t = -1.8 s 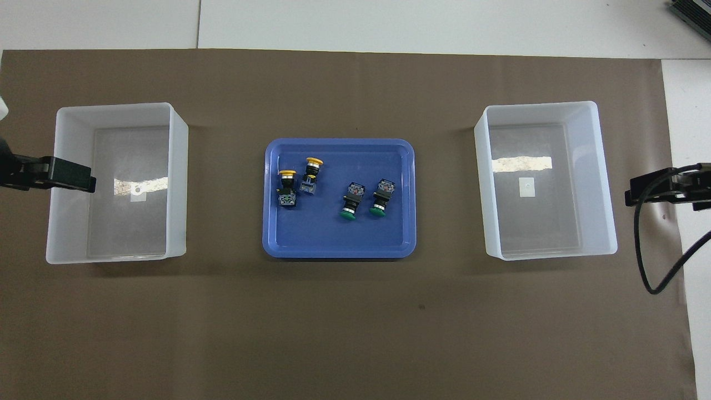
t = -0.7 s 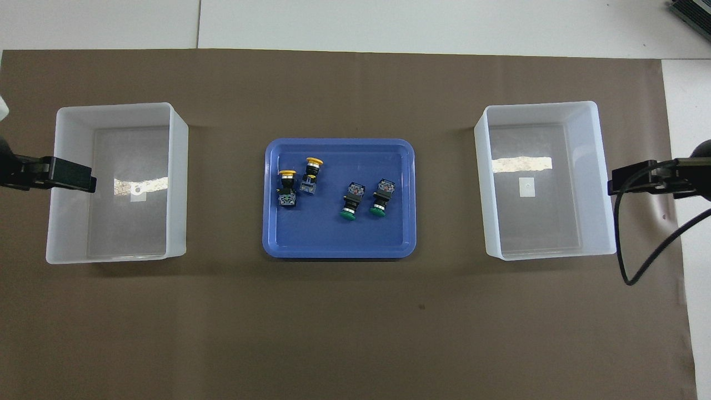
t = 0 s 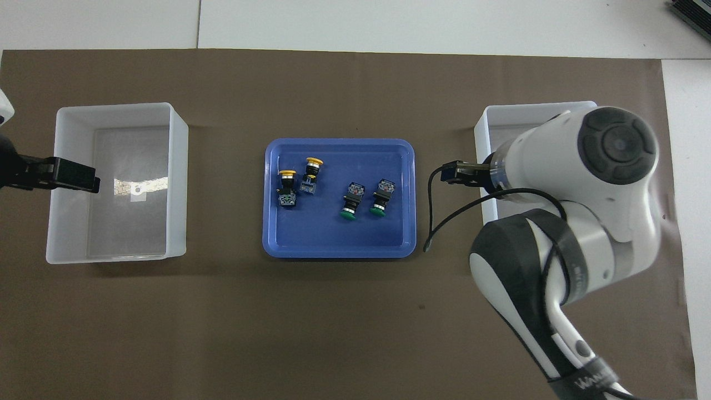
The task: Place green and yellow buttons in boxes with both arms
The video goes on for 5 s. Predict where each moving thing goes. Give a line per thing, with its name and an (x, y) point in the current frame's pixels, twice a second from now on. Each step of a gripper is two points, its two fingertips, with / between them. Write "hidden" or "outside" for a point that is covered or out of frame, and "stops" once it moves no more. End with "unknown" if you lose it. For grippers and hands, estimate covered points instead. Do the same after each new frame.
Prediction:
yellow button: (287, 188) (287, 188) (287, 188) (287, 188) (287, 188) (287, 188) hidden hidden (241, 160) (196, 147) (138, 139)
yellow button: (311, 176) (311, 176) (311, 176) (311, 176) (311, 176) (311, 175) (311, 175) (321, 165) stops
green button: (382, 198) (382, 198) (382, 198) (382, 198) (385, 192) (407, 176) (502, 146) hidden hidden (540, 162) (540, 162)
robot's left gripper: (92, 184)/(29, 182) (103, 177)/(41, 173) (184, 176)/(131, 167) (249, 172)/(203, 166) (278, 178)/(236, 174) (302, 191)/(267, 189) (299, 193)/(283, 193) (299, 193)/(283, 193) (274, 179)/(258, 180) (206, 146)/(188, 149) (132, 142)/(113, 144)
robot's right gripper: (506, 185)/(458, 178) (434, 184)/(394, 172) (409, 202)/(373, 188) (401, 197)/(372, 182) (397, 196)/(375, 185) (416, 171)/(400, 163) (516, 139)/(497, 137) (566, 141)/(547, 144) (556, 151)/(533, 155) (562, 137)/(519, 143) (454, 158)/(411, 152)

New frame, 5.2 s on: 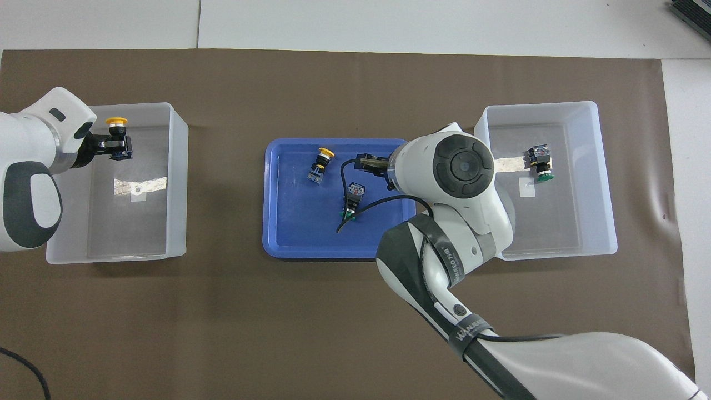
yellow button: (119, 138) (139, 143) (148, 147) (148, 147) hidden (148, 147) stops
yellow button: (321, 164) (321, 164) (321, 164) (321, 164) (321, 164) (321, 164) (321, 164) (322, 164) (301, 151) (193, 128) (130, 130)
green button: (352, 201) hidden hidden hidden (497, 155) (568, 166) (538, 192) (530, 195) stops
robot's left gripper: (125, 143)/(106, 144) (144, 147)/(127, 147) (155, 143)/(121, 141) (146, 130)/(101, 126) (243, 133)/(198, 129) (311, 156)/(271, 150) (334, 167)/(297, 160) (331, 169)/(307, 165) (313, 159)/(300, 157) (191, 129)/(175, 129) (126, 133)/(110, 134)
robot's right gripper: (413, 174)/(371, 165) (373, 200)/(336, 190) (367, 200)/(349, 196) (397, 174)/(378, 170) (508, 145)/(484, 146) (577, 160)/(555, 164) (546, 185)/(528, 189) (557, 182)/(518, 187) (602, 155)/(554, 159) (662, 151)/(603, 148) outside/(666, 159)

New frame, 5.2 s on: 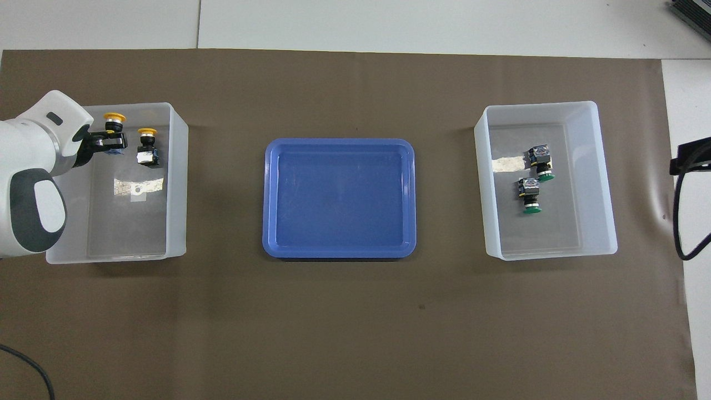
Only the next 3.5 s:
yellow button: (113, 133) (111, 142) (120, 146) stops
robot's left gripper: (121, 137)/(105, 138) (118, 145)/(104, 146) (127, 144)/(98, 144) (125, 135)/(82, 131) (144, 147)/(97, 141) (124, 152)/(69, 146) (95, 138)/(35, 131) (91, 164)/(30, 157)
robot's right gripper: outside/(677, 166) outside/(654, 176) outside/(655, 189) outside/(660, 192) stops

